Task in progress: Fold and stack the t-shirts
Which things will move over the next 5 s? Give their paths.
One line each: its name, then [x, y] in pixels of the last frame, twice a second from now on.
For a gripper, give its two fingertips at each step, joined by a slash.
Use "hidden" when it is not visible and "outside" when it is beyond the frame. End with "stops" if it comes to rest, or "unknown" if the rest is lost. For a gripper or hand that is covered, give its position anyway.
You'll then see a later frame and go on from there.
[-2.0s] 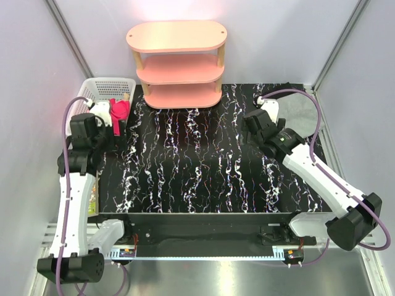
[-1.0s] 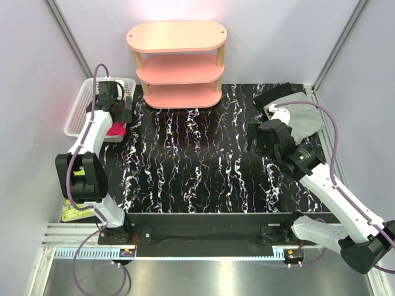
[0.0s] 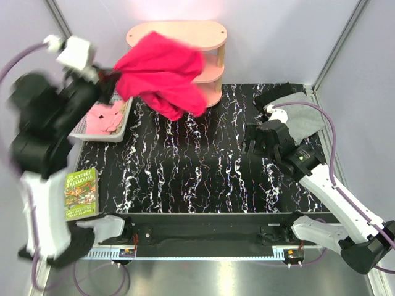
red t-shirt: [162, 74] [172, 113] [182, 151] [189, 174] [189, 173] [189, 173] [189, 173] [187, 172] [184, 164] [196, 170] [200, 169]
robot's left gripper: [122, 72]/[122, 72] [163, 164]/[163, 164] [176, 151]/[176, 151] [163, 138]/[179, 149] [113, 128]/[135, 130] [111, 142]/[132, 142] [110, 142]/[132, 142] [110, 142]/[131, 142] [113, 141]/[134, 143] [162, 156]/[175, 170] [154, 174]/[165, 190]
robot's right gripper: [242, 142]/[265, 145] [244, 142]/[266, 144] [245, 142]/[267, 145] [237, 147]/[257, 148] [181, 178]/[199, 167] [160, 176]/[175, 166] [162, 177]/[170, 172] [156, 161]/[156, 161] [207, 106]/[207, 106] [222, 131]/[222, 131] [243, 124]/[243, 124]

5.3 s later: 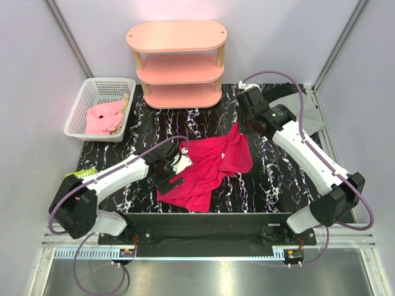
red t-shirt: [202, 168] [202, 168] [201, 163] [198, 156] [173, 159] [148, 165] [159, 164] [180, 161] stops
robot's left gripper: [155, 175]/[165, 192] [156, 179]/[165, 193] [161, 185]/[161, 185] [126, 105]/[126, 105] [109, 101]/[109, 101] [129, 104]/[129, 104] [185, 119]/[185, 119] [207, 117]/[207, 117] [206, 116]/[206, 116] stops
robot's right gripper: [243, 128]/[243, 128] [243, 131]/[243, 131] [243, 131]/[243, 131] [252, 120]/[252, 120] [246, 155]/[250, 155] [213, 171]/[229, 163] [178, 191]/[194, 175] [186, 181]/[204, 172] [202, 165]/[221, 161] [188, 169]/[206, 164] [185, 172]/[199, 167]

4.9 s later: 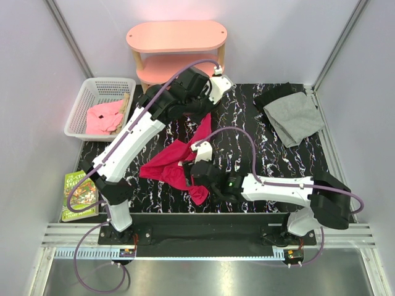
red t-shirt: [182, 163] [181, 163] [200, 167] [217, 175] [218, 175] [218, 176] [218, 176] [217, 172] [204, 145] [193, 152] [201, 186]
robot's left gripper: [204, 115]/[204, 115] [199, 114]/[199, 114] [162, 117]/[179, 133] [166, 145]/[178, 159] [184, 132]/[196, 144] [196, 142]/[205, 150] [197, 148]/[205, 155] [202, 151]/[202, 151] [146, 91]/[146, 91] [103, 121]/[103, 121] [133, 149]/[133, 149]
robot's right gripper: [184, 172]/[201, 167] [193, 167]/[193, 167] [226, 127]/[226, 127] [238, 141]/[238, 141] [246, 142]/[246, 142] [243, 146]/[243, 146] [243, 146]/[243, 146] [242, 146]/[242, 146] [253, 131]/[253, 131] [286, 139]/[286, 139] [274, 144]/[274, 144]

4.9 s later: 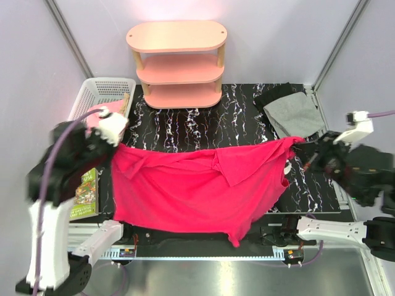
red t-shirt: [199, 187] [208, 182] [206, 177] stops
robot's left gripper: [118, 147]/[118, 147] [142, 144]/[142, 144] [146, 137]/[146, 137] [127, 128]/[145, 136] [153, 148]/[166, 159] [151, 153]/[158, 158] [155, 157]/[155, 157] [155, 156]/[155, 156] [154, 155]/[154, 155] [153, 154]/[153, 154] [148, 143]/[148, 143]
robot's right gripper: [289, 143]/[289, 143] [264, 147]/[264, 147] [254, 133]/[256, 133] [251, 118]/[267, 125] [222, 142]/[237, 144] [224, 145]/[235, 147] [223, 145]/[234, 147] [212, 155]/[224, 155] [218, 159]/[225, 158] [221, 157]/[222, 157] [224, 141]/[226, 141]

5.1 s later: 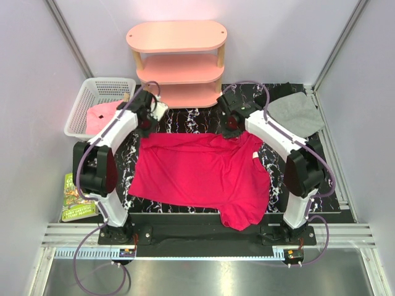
red t-shirt: [204, 175] [201, 166] [195, 154] [200, 161] [209, 176] [192, 173] [194, 156] [193, 167] [193, 173] stops
robot's left gripper: [145, 138]/[145, 138] [133, 115]/[133, 115] [114, 111]/[114, 111] [91, 121]/[91, 121] [91, 144]/[91, 144] [125, 122]/[125, 122] [128, 110]/[128, 110] [127, 128]/[127, 128] [128, 139]/[128, 139] [124, 127]/[134, 138] [148, 128]/[155, 136]
robot's right gripper: [226, 137]/[227, 137] [243, 105]/[244, 105] [271, 89]/[271, 89] [307, 120]/[308, 120] [313, 122]/[314, 122] [262, 106]/[262, 106] [260, 86]/[260, 86] [261, 116]/[261, 116] [259, 144]/[259, 144] [252, 140]/[261, 141] [240, 139]/[244, 140]

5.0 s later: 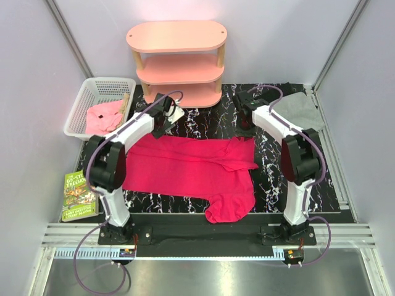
robot's left gripper: [148, 127]/[155, 135] [149, 132]/[155, 139] [144, 144]/[149, 149] [140, 147]/[146, 152] [137, 139]/[143, 144] [157, 138]/[162, 143] [154, 146]/[159, 151] [151, 152]/[156, 157] [172, 140]/[176, 144] [182, 142]/[186, 146] [184, 151]/[187, 155]
robot's right gripper: [240, 138]/[245, 139] [243, 141]/[246, 142] [245, 141]/[248, 141] [251, 138]/[252, 139] [248, 131]/[249, 131] [242, 140]/[243, 141] [238, 143]/[239, 143] [217, 141]/[218, 142] stops

